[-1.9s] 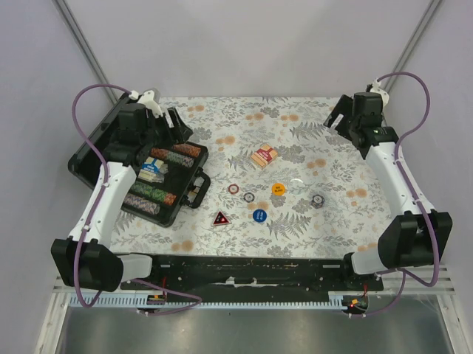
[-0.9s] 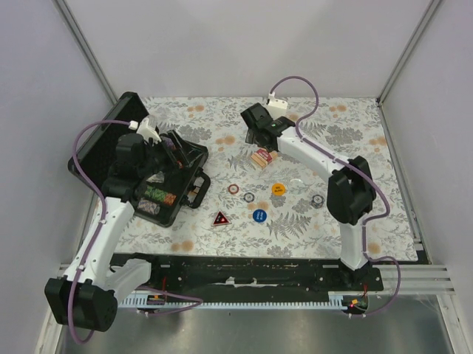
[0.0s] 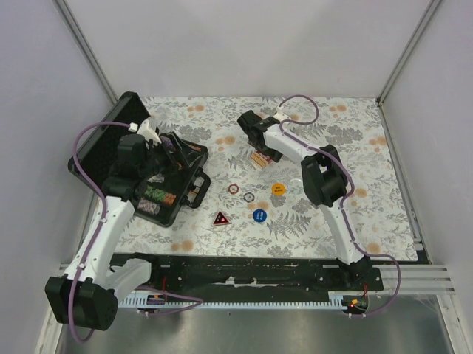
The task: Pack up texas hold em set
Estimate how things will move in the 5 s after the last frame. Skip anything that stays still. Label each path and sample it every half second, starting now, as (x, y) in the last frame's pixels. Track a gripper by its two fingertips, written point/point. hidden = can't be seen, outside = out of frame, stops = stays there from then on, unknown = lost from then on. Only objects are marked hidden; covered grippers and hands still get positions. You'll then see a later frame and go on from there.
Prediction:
red card deck box: (261, 158) (261, 158) (258, 157) (256, 153) (255, 156) (252, 158) (246, 163) (216, 163) (179, 171) (178, 173) (177, 175)
robot's left gripper: (183, 161)/(200, 153) (182, 161)/(199, 152) (188, 162)/(205, 155) (223, 166)/(239, 163) (238, 161)/(255, 159) (241, 161)/(250, 158) (241, 160)/(246, 158) (211, 160)/(215, 158) (172, 174)/(175, 170) stops
robot's right gripper: (262, 145)/(279, 157) (262, 146)/(277, 156) (260, 147)/(273, 156) (255, 144)/(267, 155) (250, 150)/(261, 163) (246, 151)/(257, 164) (243, 148)/(257, 165) (267, 130)/(284, 147) (275, 138)/(293, 152) stops

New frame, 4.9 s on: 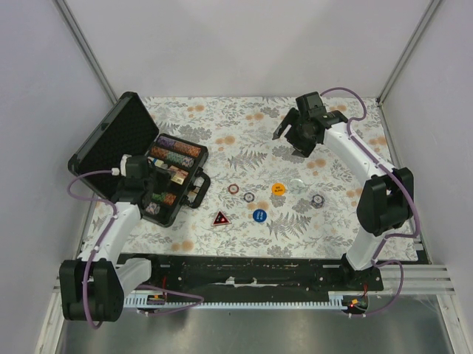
robot's left gripper: (171, 176)/(173, 172) (169, 175)/(171, 171) (170, 187)/(173, 176) (162, 185)/(169, 168) (166, 190)/(170, 180) (170, 188)/(171, 185) (163, 172)/(165, 168) (175, 181)/(176, 179) (174, 180)/(176, 178) (171, 157)/(188, 147) (194, 180)/(213, 177)
robot's right gripper: (275, 139)/(293, 152) (274, 141)/(292, 154) (273, 142)/(291, 156) (273, 143)/(290, 157) (272, 143)/(290, 157) (276, 144)/(293, 157) (277, 147)/(293, 159) (270, 152)/(287, 160) (273, 151)/(291, 159) (255, 161)/(279, 163) (246, 176)/(270, 173)

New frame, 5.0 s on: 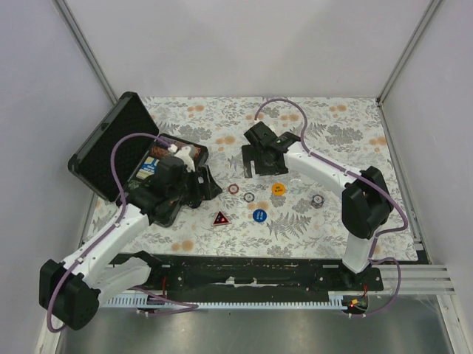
robot's left gripper: (201, 190)/(220, 189) (208, 213)/(229, 213) (205, 221)/(226, 215) (201, 231)/(223, 223) (203, 233)/(225, 224) (211, 227)/(232, 218) (211, 225)/(232, 216) (211, 226)/(231, 218) (211, 224)/(229, 216) (213, 224)/(228, 217) (215, 210)/(231, 204)
robot's right gripper: (251, 176)/(275, 173) (272, 174)/(297, 177) (278, 177)/(303, 181) (282, 178)/(308, 182) (285, 183)/(311, 187) (286, 183)/(313, 186) (289, 184)/(315, 187) stops

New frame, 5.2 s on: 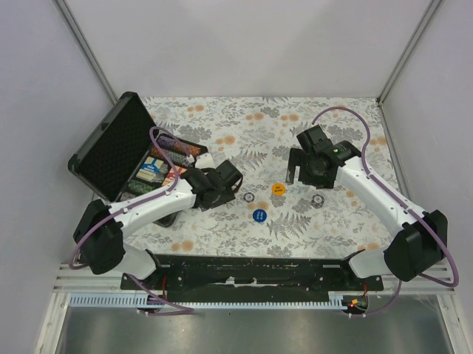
robot's left gripper: (211, 203)/(227, 196) (177, 189)/(191, 178) (166, 188)/(179, 178) (169, 183)/(182, 173) (166, 183)/(183, 171) (164, 173)/(182, 161) (160, 174)/(174, 165) (223, 169)/(241, 168) (274, 175)/(294, 181) (287, 183)/(305, 193) (290, 181)/(305, 190)
robot's right gripper: (290, 182)/(316, 187) (290, 182)/(316, 186) (290, 182)/(315, 186) (290, 182)/(316, 186) (290, 178)/(316, 183) (290, 178)/(316, 182) (291, 177)/(316, 182) (297, 176)/(322, 182) (336, 168)/(364, 180) (347, 173)/(376, 187) (346, 177)/(375, 190)

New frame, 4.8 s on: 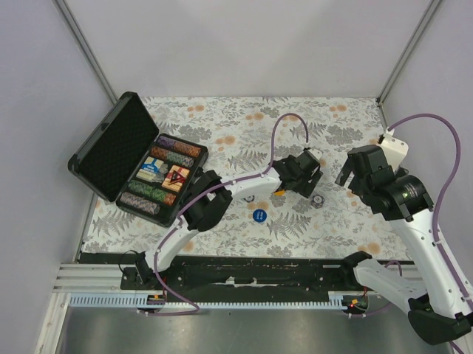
robot's left gripper: (289, 181)/(307, 191) (289, 181)/(304, 191) (288, 182)/(302, 190) (252, 151)/(268, 154) (170, 159)/(185, 154) (140, 169)/(154, 160) (141, 172)/(154, 163) (139, 171)/(156, 160) (146, 162)/(164, 149) (218, 185)/(239, 186) (243, 216)/(264, 224)
robot's right gripper: (346, 176)/(375, 190) (345, 177)/(374, 190) (345, 177)/(373, 190) (340, 177)/(368, 190) (324, 170)/(350, 182) (318, 167)/(343, 179) (317, 167)/(342, 179) (316, 168)/(342, 179) (314, 168)/(339, 180) (302, 175)/(327, 183) (320, 175)/(346, 186)

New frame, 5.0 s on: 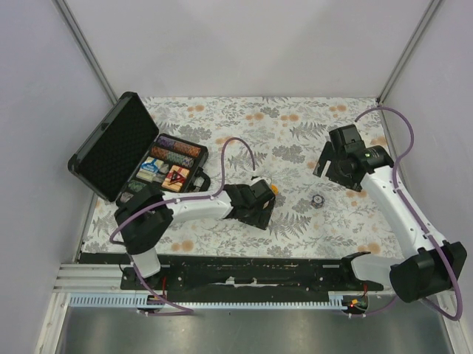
blue small blind button: hidden (259, 215) (258, 215) (252, 213) (242, 208) (237, 206) (236, 206) (236, 206) (235, 205) (231, 200) (218, 188)
robot's left gripper: (243, 217)/(263, 224) (249, 212)/(266, 218) (251, 212)/(267, 218) (253, 213)/(265, 217) (251, 209)/(261, 213) (232, 196)/(247, 198) (227, 202)/(246, 205) (228, 204)/(244, 206) (230, 204)/(242, 206) (227, 199)/(239, 200) (214, 189)/(227, 188)

